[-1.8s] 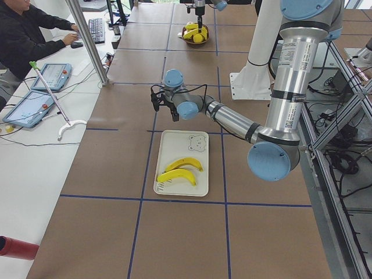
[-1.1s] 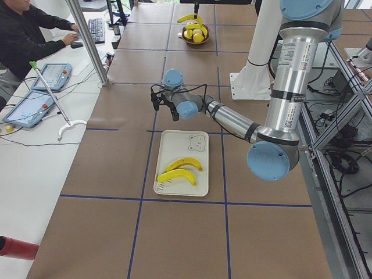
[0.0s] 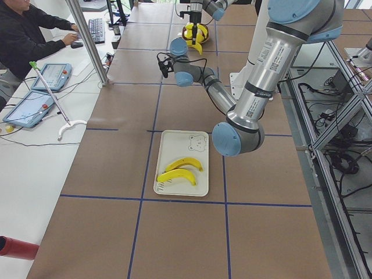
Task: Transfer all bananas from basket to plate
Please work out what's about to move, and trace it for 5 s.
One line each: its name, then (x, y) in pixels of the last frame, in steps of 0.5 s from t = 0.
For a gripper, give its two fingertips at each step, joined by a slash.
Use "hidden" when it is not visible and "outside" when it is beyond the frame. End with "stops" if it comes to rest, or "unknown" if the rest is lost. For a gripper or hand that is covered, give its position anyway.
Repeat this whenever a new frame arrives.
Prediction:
yellow banana: (195, 46) (195, 51) (194, 56) (194, 61) (194, 60) (194, 59) (192, 70) (187, 94) (185, 122) (183, 142) (184, 150)
robot's left gripper: (181, 81)/(176, 68) (186, 67)/(181, 54) (188, 64)/(184, 51) (190, 64)/(186, 54) (190, 63)/(187, 55) (189, 61)/(188, 56) (188, 66)/(187, 61) (180, 94)/(178, 90) (174, 129)/(173, 124) (176, 146)/(174, 142) (176, 151)/(174, 141)
robot's right gripper: (193, 45)/(193, 45) (199, 56)/(199, 56) (202, 59)/(202, 59) (202, 59)/(202, 59) (202, 59)/(202, 59) (203, 56)/(202, 56) (204, 53)/(203, 53) (202, 50)/(201, 49) (199, 47)/(199, 46) (195, 43)/(196, 41) (192, 36)/(192, 33)

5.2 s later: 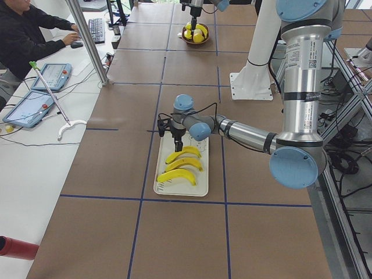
yellow banana: (197, 28) (197, 28) (197, 28) (197, 28) (197, 28) (197, 28) (197, 27) (197, 24) (196, 22) (193, 26) (188, 31)
robot's left gripper: (177, 151)/(174, 137) (176, 143)/(174, 129) (176, 140)/(173, 126) (176, 138)/(172, 125) (175, 138)/(172, 124) (175, 137)/(172, 123) (176, 137)/(173, 123) (176, 138)/(173, 124) (176, 138)/(173, 124) (176, 137)/(173, 124) (173, 125)/(170, 111)
robot's right gripper: (191, 33)/(191, 28) (194, 24)/(193, 19) (195, 22)/(196, 20) (196, 23)/(198, 22) (200, 27)/(202, 25) (203, 28)/(205, 26) (204, 30)/(205, 27) (204, 31)/(205, 29) (203, 27)/(204, 26) (203, 19)/(204, 19) (199, 23)/(198, 24)

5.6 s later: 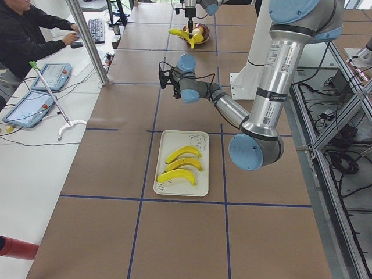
yellow banana: (183, 36) (188, 43) (193, 50) (195, 51) (196, 51) (198, 51) (196, 54) (192, 59) (189, 64) (187, 87) (185, 122)
robot's left gripper: (174, 97)/(171, 83) (178, 86)/(176, 71) (183, 76)/(182, 61) (189, 65)/(187, 50) (193, 59)/(191, 44) (194, 59)/(193, 45) (195, 55)/(194, 48) (195, 55)/(194, 48) (189, 61)/(189, 55) (177, 85)/(176, 80) (181, 125)/(180, 120)
robot's right gripper: (190, 37)/(190, 37) (193, 47)/(193, 46) (200, 53)/(200, 52) (204, 55)/(204, 54) (205, 56)/(205, 55) (207, 56)/(206, 55) (207, 56)/(207, 55) (209, 54)/(208, 53) (207, 47)/(206, 46) (196, 35)/(196, 35) (186, 30)/(187, 29)

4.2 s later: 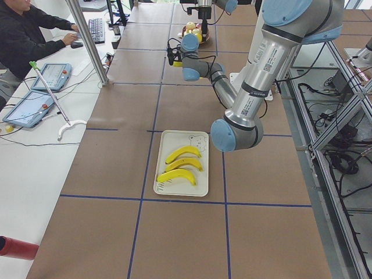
yellow banana: (187, 66) (186, 100) (185, 126) (185, 131) (185, 137) (185, 141) stops
robot's left gripper: (185, 67)/(184, 61) (177, 102)/(176, 96) (182, 133)/(181, 128) (181, 138)/(179, 131) (177, 142)/(174, 128) (161, 152)/(163, 137) (153, 180)/(158, 162) (166, 201)/(169, 181) (164, 205)/(166, 184) stops
robot's right gripper: (204, 42)/(203, 42) (191, 33)/(192, 32) (184, 29)/(185, 27) (181, 27)/(183, 25) (177, 23)/(177, 18) (172, 10)/(171, 5) outside outside outside stops

